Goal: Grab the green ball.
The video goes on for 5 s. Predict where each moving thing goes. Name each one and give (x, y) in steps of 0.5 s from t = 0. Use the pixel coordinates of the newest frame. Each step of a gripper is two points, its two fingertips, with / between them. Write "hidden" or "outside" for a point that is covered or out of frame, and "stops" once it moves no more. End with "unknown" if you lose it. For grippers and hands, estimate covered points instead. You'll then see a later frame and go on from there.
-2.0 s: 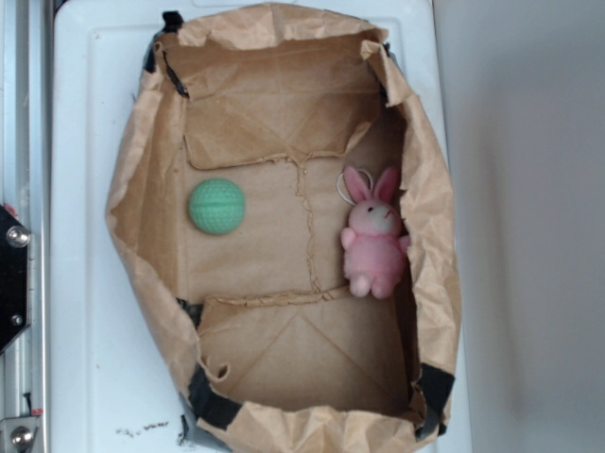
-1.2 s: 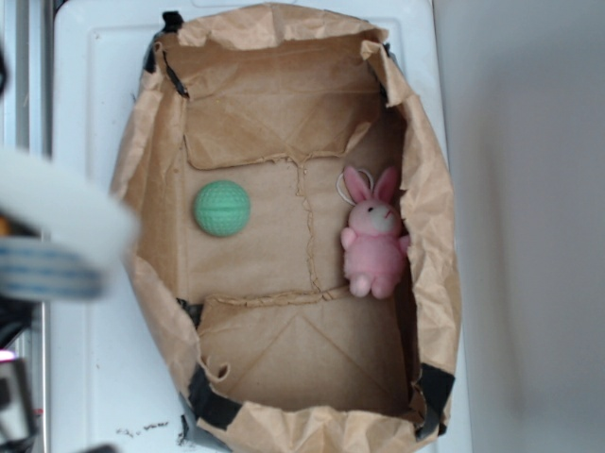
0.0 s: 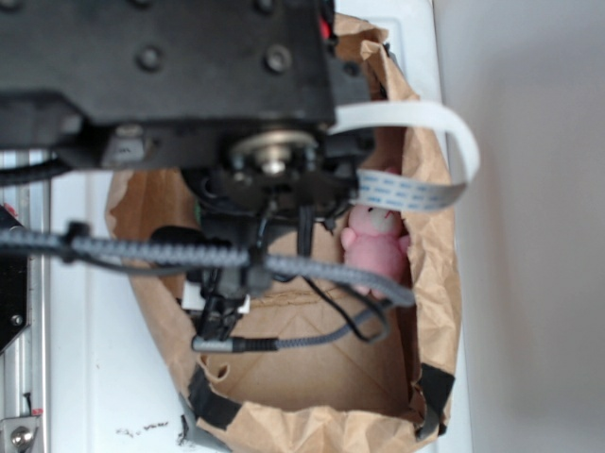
black robot gripper: (227, 266)/(248, 156) (221, 257)/(237, 156) (215, 237)/(234, 142) (211, 218)/(234, 128) (217, 216)/(236, 131) (222, 223)/(234, 142) (222, 234)/(230, 154) (214, 243)/(226, 160) (211, 255)/(231, 167) (222, 261)/(244, 170) (235, 259)/(255, 170)

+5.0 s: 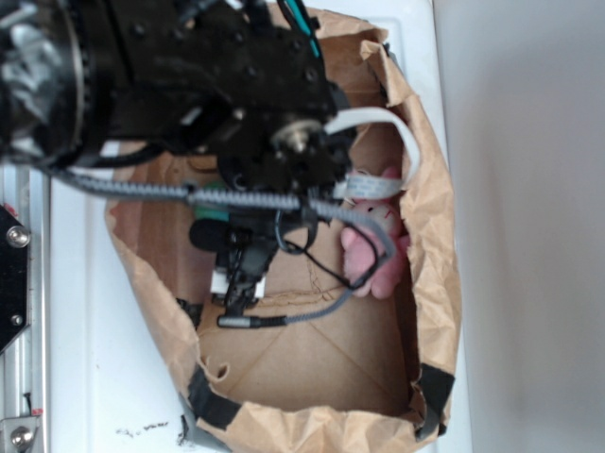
green ball: (222, 208) (222, 208) (222, 208) (215, 210) (202, 210) hidden hidden hidden (198, 192) (193, 195) (188, 198)
black robot gripper: (235, 259)/(255, 170) (239, 248)/(257, 163) (245, 238)/(260, 159) (229, 239)/(246, 163) (201, 243)/(221, 165) (186, 242)/(209, 164) (185, 242)/(209, 163) (206, 239)/(224, 164) (216, 233)/(232, 160) (202, 233)/(218, 162) (189, 233)/(204, 165)

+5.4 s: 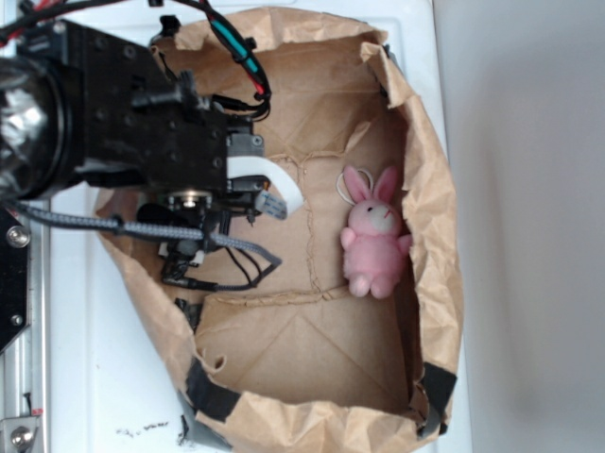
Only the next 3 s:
green ball: (183, 201) (187, 198) (181, 195) (198, 193) (216, 202) (214, 225) (231, 253)
black robot gripper: (178, 233)/(193, 167) (180, 227)/(194, 169) (176, 224)/(192, 167) (195, 224)/(210, 164) (219, 235)/(226, 171) (224, 258)/(218, 191) (240, 287)/(231, 218)

